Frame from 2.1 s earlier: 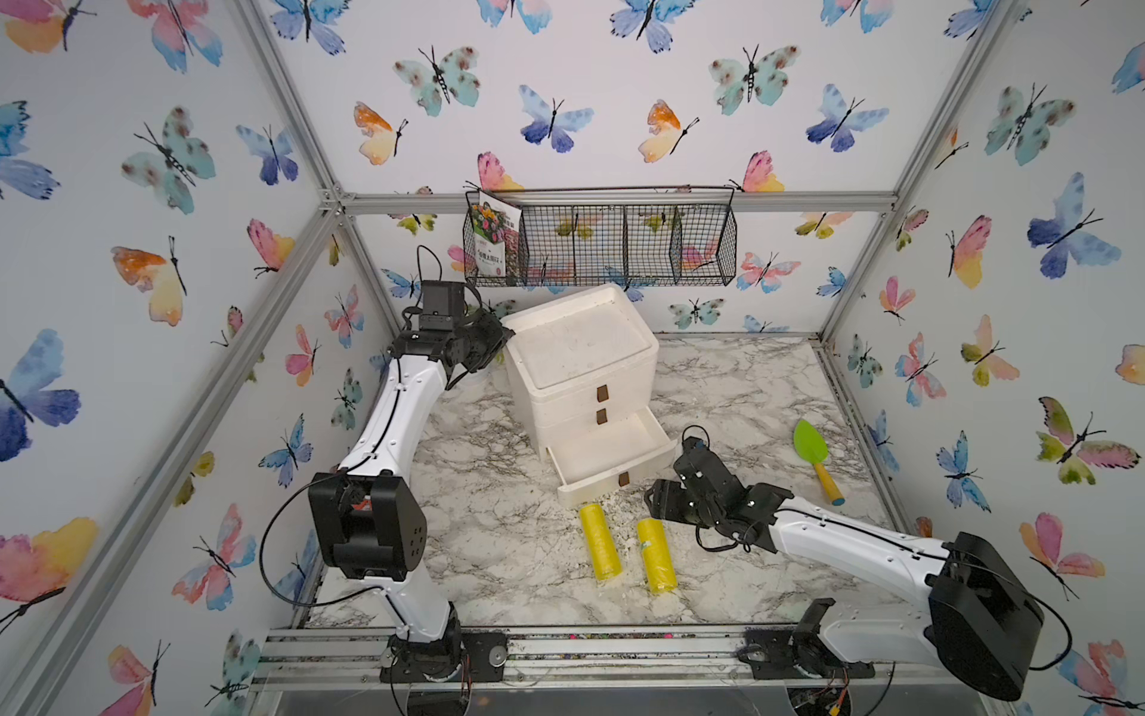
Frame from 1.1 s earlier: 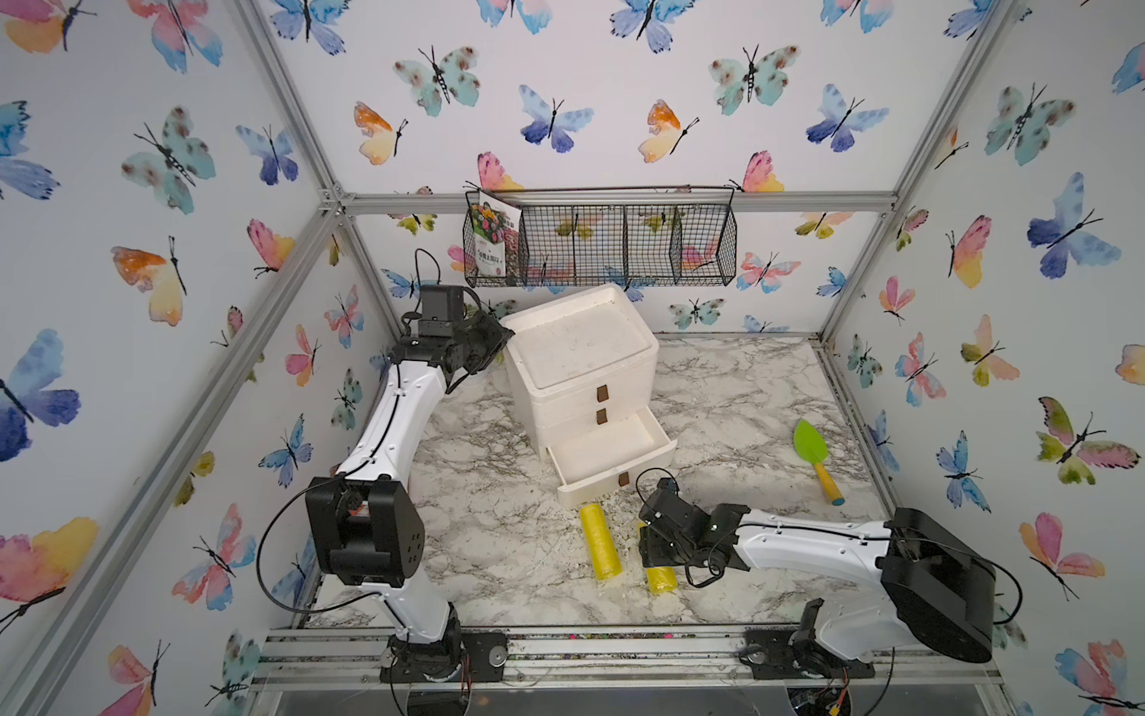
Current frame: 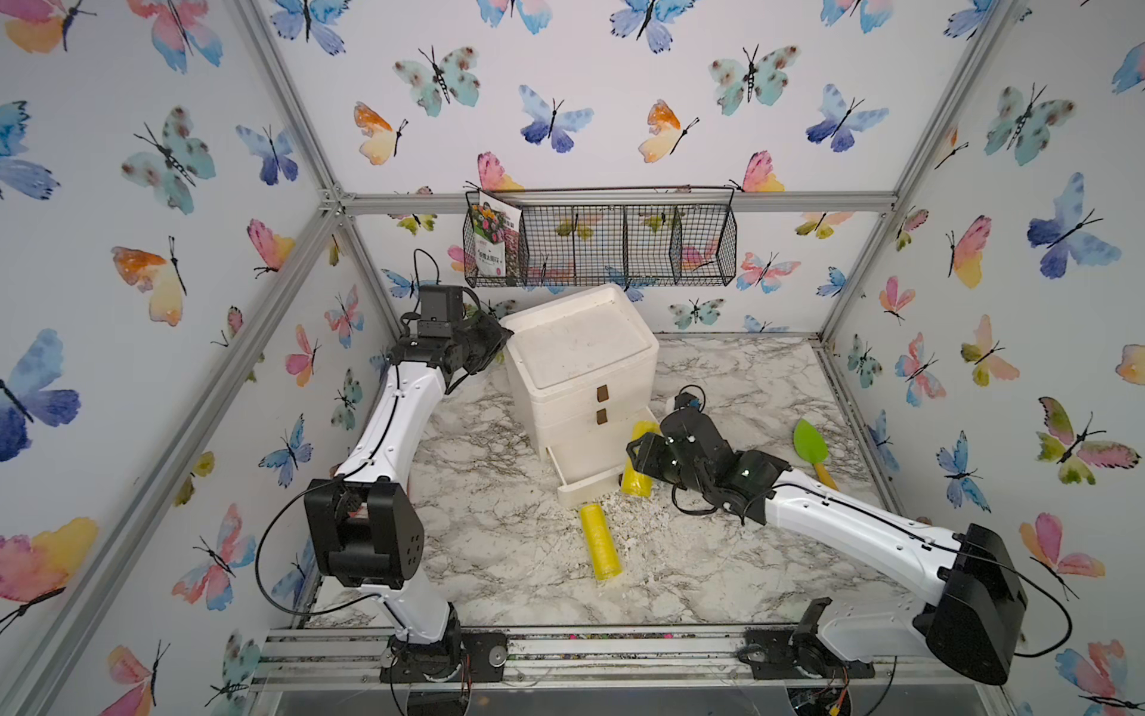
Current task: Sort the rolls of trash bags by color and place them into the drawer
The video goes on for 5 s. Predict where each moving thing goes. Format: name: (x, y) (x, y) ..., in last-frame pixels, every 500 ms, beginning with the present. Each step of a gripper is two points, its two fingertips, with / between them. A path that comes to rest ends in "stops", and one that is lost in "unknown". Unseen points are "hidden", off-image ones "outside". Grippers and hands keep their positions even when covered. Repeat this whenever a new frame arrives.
yellow trash bag roll: (641, 460) (628, 439) (611, 445) (598, 445) (587, 442) stops
yellow trash bag roll: (599, 539) (599, 539) (599, 539) (599, 539) (599, 539) (599, 539) (599, 539) (601, 542) (601, 499) (628, 453) (626, 439)
right gripper: (626, 449)/(653, 458) (619, 424)/(637, 447) (613, 426)/(631, 451) (607, 454)/(626, 474) (601, 501)/(623, 508) (587, 530)/(614, 528) (585, 537)/(614, 532) (587, 541)/(615, 533) (587, 494)/(615, 492) (621, 439)/(641, 456) (623, 425)/(641, 448)

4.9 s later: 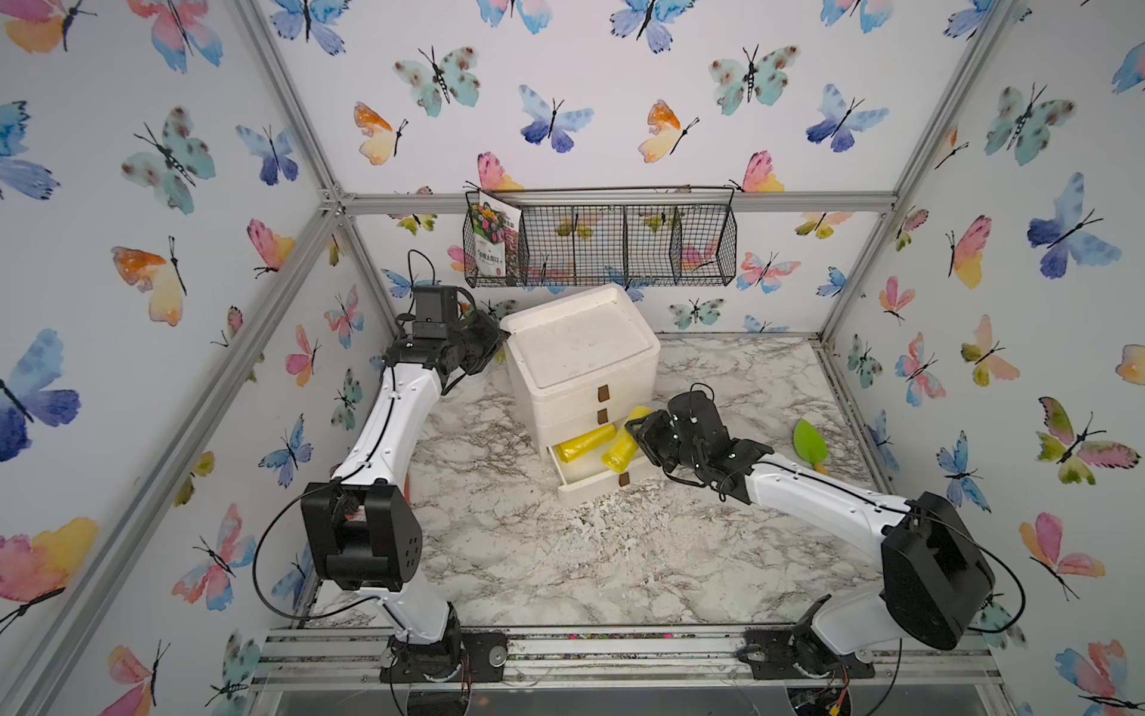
yellow trash bag roll: (628, 439) (619, 442) (603, 455) (603, 455) (603, 455) (599, 445) (595, 435) (594, 433) hidden hidden hidden
white drawer with brown handle: (608, 453) (608, 453) (608, 453) (608, 453) (608, 453) (604, 443) (599, 432) (598, 430) stops
right gripper: (624, 424)/(642, 447) (617, 428)/(635, 451) (610, 422)/(628, 453) (642, 473)/(654, 486) (652, 494)/(659, 498) (625, 468)/(632, 473) (610, 452)/(618, 458) (607, 449)/(614, 455) (605, 442)/(611, 449) stops

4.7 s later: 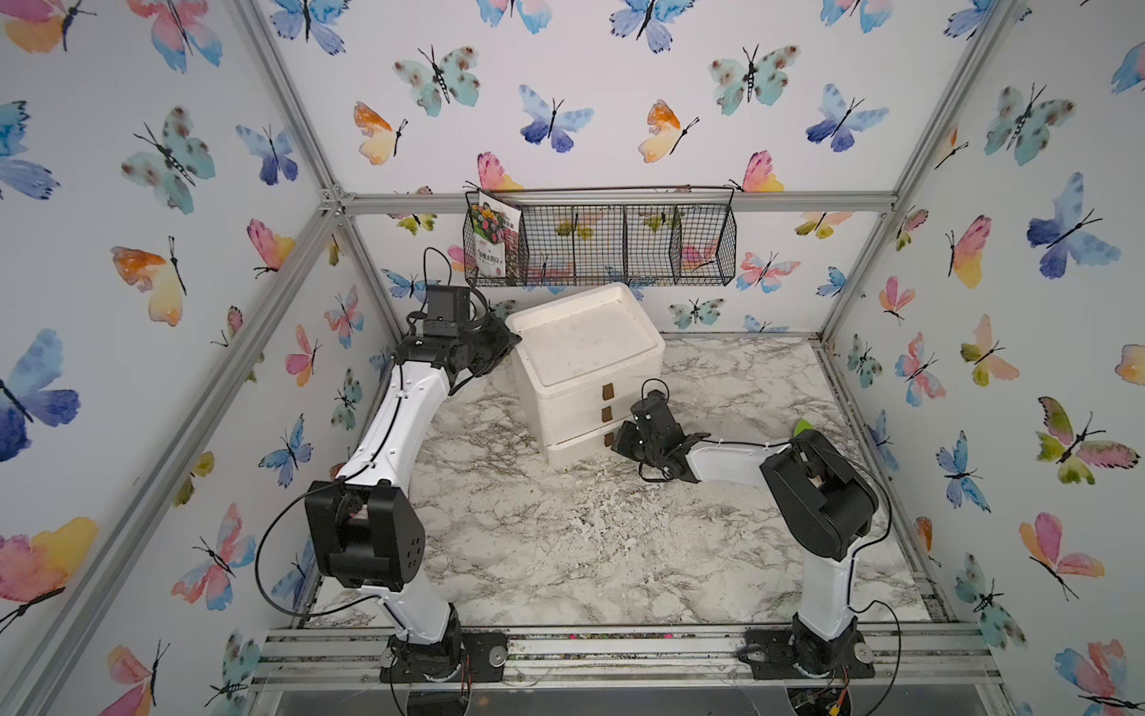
left gripper: (521, 338)/(506, 320) (521, 339)/(506, 320) (522, 340)/(506, 320) (526, 340)/(509, 322) (521, 334)/(498, 317) (487, 327)/(457, 317) (465, 388)/(433, 393) (481, 439)/(450, 443) (487, 440)/(456, 444) stops
right gripper: (605, 439)/(610, 446) (605, 437)/(610, 444) (605, 435)/(610, 442) (633, 397)/(639, 401) (657, 405)/(665, 409) (695, 418)/(714, 422) (731, 418)/(763, 421) (750, 437)/(780, 440) (744, 431)/(776, 434) stops

